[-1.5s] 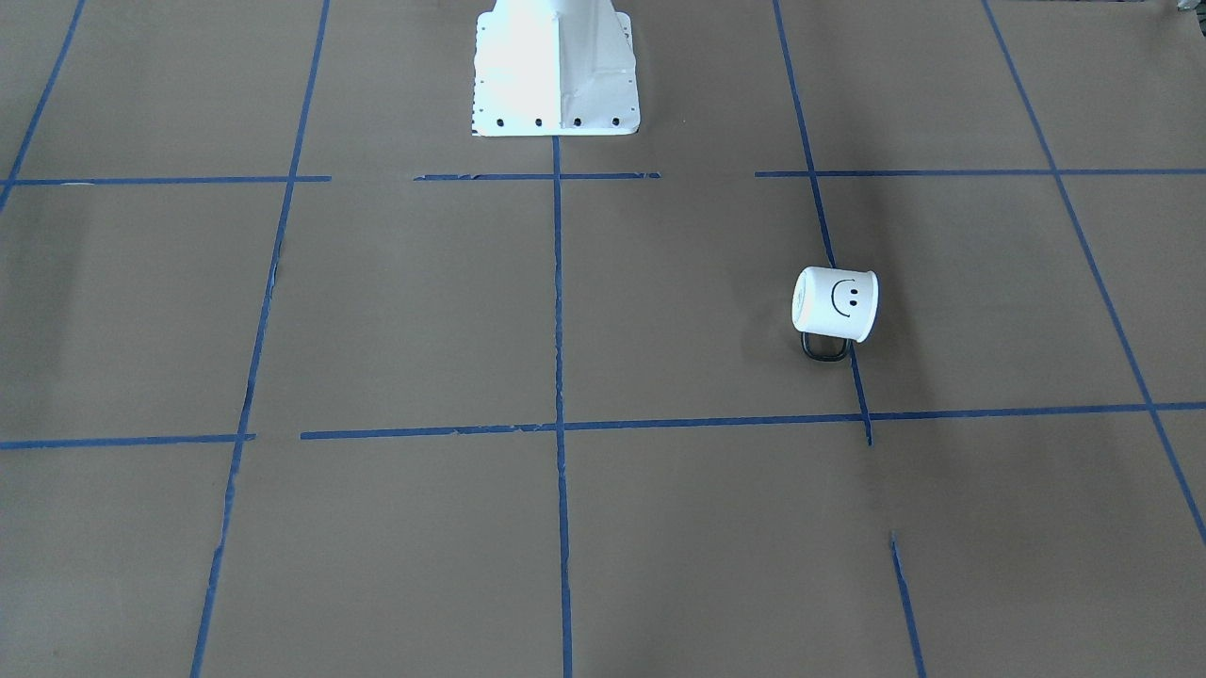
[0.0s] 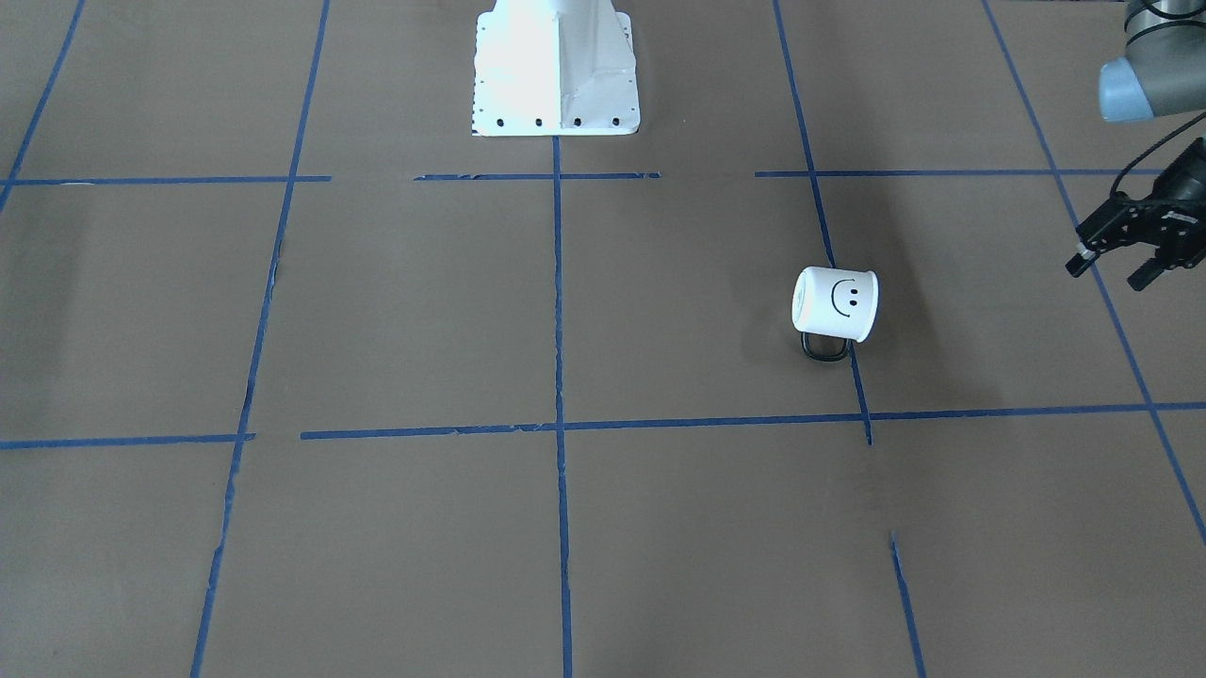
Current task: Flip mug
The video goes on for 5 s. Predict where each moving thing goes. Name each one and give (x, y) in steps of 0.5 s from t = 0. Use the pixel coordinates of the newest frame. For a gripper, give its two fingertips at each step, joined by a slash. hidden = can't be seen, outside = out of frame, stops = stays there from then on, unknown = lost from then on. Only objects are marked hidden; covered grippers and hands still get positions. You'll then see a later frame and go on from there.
white smiley mug with black handle: (835, 307) (835, 307) (835, 307) (834, 306) (832, 304) (812, 301) (783, 297) (726, 306) (666, 316) (627, 311) (588, 306)
robot's left gripper: (1134, 288)/(1075, 274) (1018, 292)/(971, 281) (928, 293)/(893, 260) (885, 303)/(857, 264) (854, 308)/(830, 269) (803, 277)/(799, 269) (771, 276)/(770, 274) (716, 277)/(714, 275) (630, 308)/(627, 308) (555, 296)/(551, 296) (534, 303)/(530, 303)

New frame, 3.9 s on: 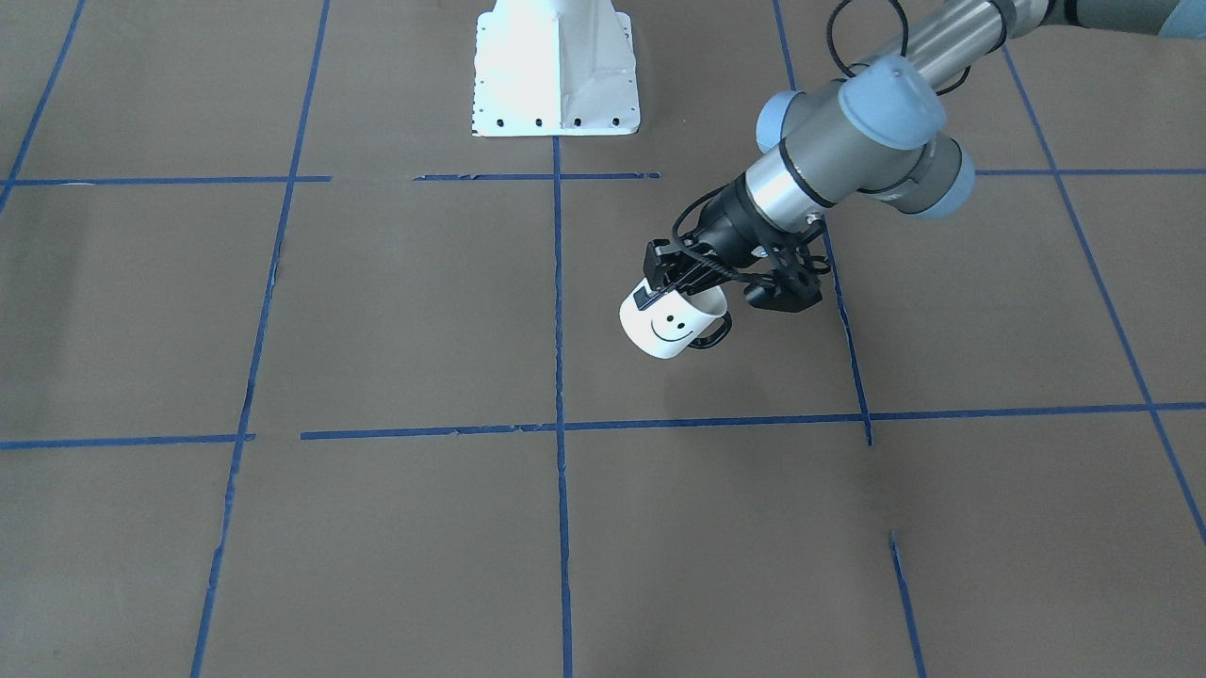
white smiley mug with black handle: (673, 316) (634, 312) (595, 307) (567, 303) stops
robot's left gripper: (641, 305)/(639, 304) (566, 294)/(563, 295) (532, 302)/(529, 302) (559, 302)/(526, 303) (656, 279)/(581, 272) (975, 316)/(889, 298) outside/(1191, 273) outside stops

